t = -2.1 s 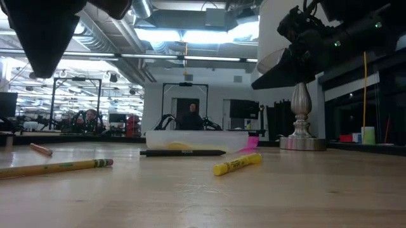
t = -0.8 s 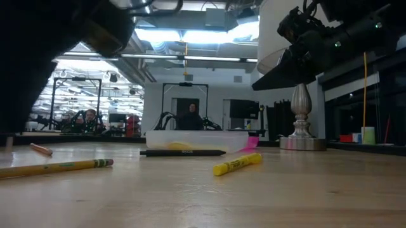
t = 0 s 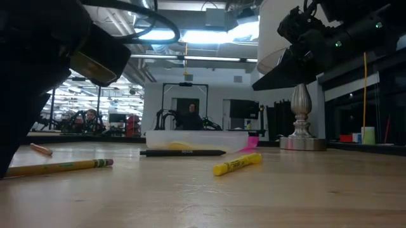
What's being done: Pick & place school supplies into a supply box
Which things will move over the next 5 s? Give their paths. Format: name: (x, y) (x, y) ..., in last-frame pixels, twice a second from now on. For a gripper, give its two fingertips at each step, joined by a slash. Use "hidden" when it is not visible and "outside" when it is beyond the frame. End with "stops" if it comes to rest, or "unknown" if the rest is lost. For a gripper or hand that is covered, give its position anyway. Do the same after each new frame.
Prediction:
yellow pencil: (41, 169) (41, 169) (37, 168) (42, 168) (63, 124) (85, 77) (109, 67) (133, 71) (130, 79) (161, 60) (174, 68)
robot's left gripper: outside outside outside outside (42, 145)/(42, 145) (94, 74)/(94, 74) (123, 68)/(122, 68) (138, 73)/(137, 72) (143, 72)/(143, 72) (165, 55)/(165, 55) (176, 66)/(176, 66)
robot's right gripper: (253, 87)/(253, 88) (253, 87)/(253, 88) (253, 87)/(253, 88) (253, 88)/(253, 88) (253, 88)/(253, 88) (253, 88)/(253, 88) (253, 88)/(253, 88) (254, 88)/(254, 89) (256, 89)/(256, 90) (256, 88)/(255, 89) (254, 109)/(254, 109)

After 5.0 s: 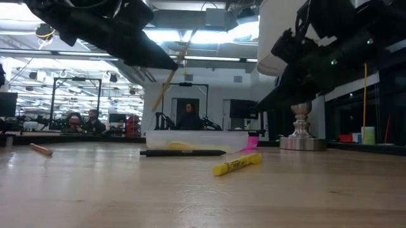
yellow pencil: (175, 69) (193, 79) (197, 94) (200, 110) (202, 123) hidden hidden hidden hidden hidden hidden
robot's left gripper: (177, 67)/(177, 67) (194, 78)/(194, 78) (211, 92)/(211, 92) (205, 120)/(205, 120) (204, 120)/(203, 121) (204, 116)/(202, 121) (204, 91)/(203, 96) (179, 55)/(179, 55) (161, 54)/(161, 54) (157, 59)/(157, 59) (157, 59)/(157, 59)
robot's right gripper: (254, 111)/(254, 111) (250, 114)/(250, 115) (253, 112)/(253, 113) (258, 115)/(257, 116) (258, 116)/(257, 116) (260, 118)/(260, 118) (261, 118)/(261, 118) (262, 115)/(262, 115) (252, 76)/(252, 76) (316, 43)/(315, 44) outside/(405, 39)

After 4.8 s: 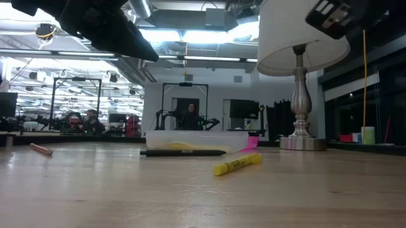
blue pen: hidden hidden hidden hidden hidden hidden hidden (403, 177) (369, 112) (300, 89) (276, 74)
robot's left gripper: (157, 59)/(157, 59) (157, 59)/(157, 59) (157, 59)/(157, 59) (157, 59)/(157, 59) (157, 59)/(157, 59) (157, 59)/(157, 59) (157, 59)/(157, 59) (157, 59)/(157, 59) (157, 60)/(157, 60) (157, 61)/(157, 61) (154, 66)/(153, 66)
robot's right gripper: (371, 22)/(370, 23) outside outside outside outside outside outside outside (362, 113)/(359, 113) (297, 89)/(295, 89) (261, 73)/(260, 73)

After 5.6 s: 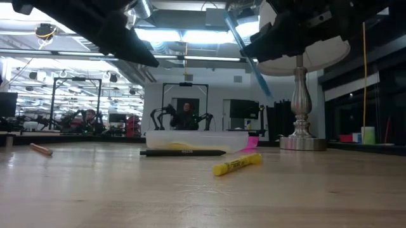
blue pen: (248, 55) (246, 51) (245, 50) (238, 49) (232, 47) (218, 61) (205, 75) (206, 103) (203, 117) hidden hidden
robot's left gripper: (157, 64)/(157, 64) (157, 66)/(157, 66) (155, 65)/(155, 65) (157, 64)/(157, 64) (159, 61)/(159, 61) (166, 54)/(165, 54) (169, 69)/(169, 69) (162, 80)/(162, 80) (162, 80)/(162, 80) (163, 80)/(163, 80) (145, 99)/(145, 99)
robot's right gripper: (244, 51)/(243, 52) (242, 46)/(241, 47) (241, 44)/(240, 45) (235, 47)/(234, 48) (226, 39)/(226, 40) (214, 57)/(214, 57) (201, 73)/(201, 73) (201, 101)/(201, 101) (199, 115)/(200, 115) (198, 117)/(200, 116) (199, 102)/(199, 102)

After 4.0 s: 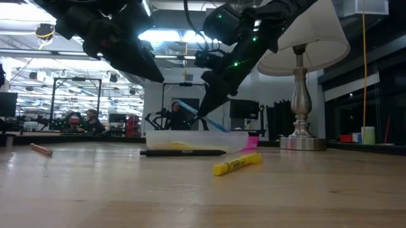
robot's left gripper: (162, 80)/(162, 80) (163, 80)/(163, 80) (145, 99)/(145, 99) (97, 104)/(97, 104) (80, 108)/(79, 108) (61, 112)/(50, 112) (41, 129)/(25, 132) (45, 137)/(29, 142) (40, 145)/(24, 151) (42, 145)/(26, 151) (49, 146)/(32, 152)
robot's right gripper: (199, 115)/(200, 115) (198, 117)/(200, 116) (199, 102)/(199, 102) (190, 104)/(190, 104) (186, 97)/(186, 97) (184, 95)/(184, 95) stops

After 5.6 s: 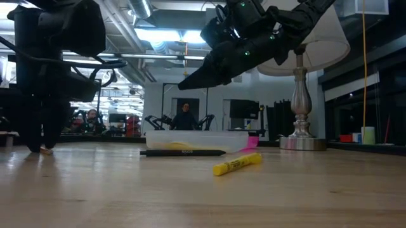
orange pencil: (43, 149) (55, 151) (62, 151) (65, 151) (62, 142) (75, 119) (112, 92) (142, 87) (170, 89) (189, 99) (195, 122)
robot's left gripper: (45, 154)/(32, 158) (69, 153)/(66, 153) (84, 151)/(80, 152) (73, 157)/(70, 158) (74, 150)/(74, 150) (96, 110)/(95, 110) (128, 83)/(128, 82) (151, 62)/(151, 62) (174, 72)/(174, 72) (198, 99)/(198, 99) (202, 118)/(202, 118)
robot's right gripper: (179, 86)/(179, 87) (178, 85)/(178, 85) (178, 85)/(178, 85) (178, 85)/(178, 85) (178, 85)/(178, 85) (180, 85)/(180, 85) (200, 70)/(200, 70) (224, 67)/(224, 67) (231, 71)/(231, 72) stops

